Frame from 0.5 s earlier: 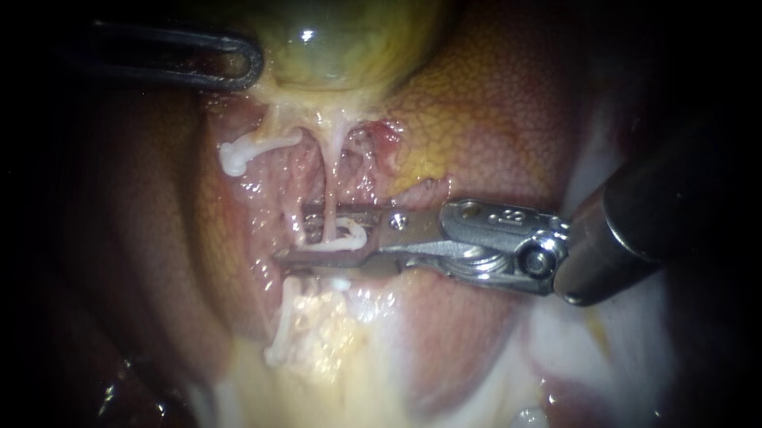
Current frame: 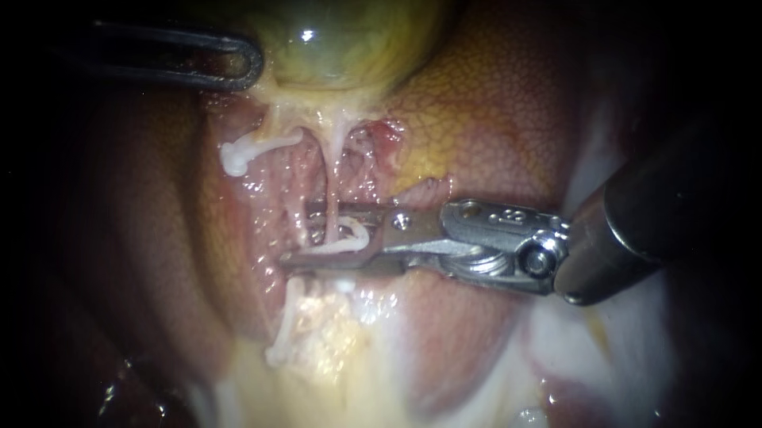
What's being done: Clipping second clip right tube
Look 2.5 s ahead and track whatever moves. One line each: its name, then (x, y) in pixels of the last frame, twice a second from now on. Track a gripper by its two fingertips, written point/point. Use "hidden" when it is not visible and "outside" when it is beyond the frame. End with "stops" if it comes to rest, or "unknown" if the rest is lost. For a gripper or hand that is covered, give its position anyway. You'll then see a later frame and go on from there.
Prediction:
white surgical clip: (335, 239) (345, 251) (350, 259) (343, 262) (334, 256) (329, 252)
right gripper: (307, 210)/(281, 260) (318, 220)/(299, 282) (321, 229)/(316, 298) (300, 239)/(312, 307) (287, 239)/(296, 295) (276, 245)/(281, 277)

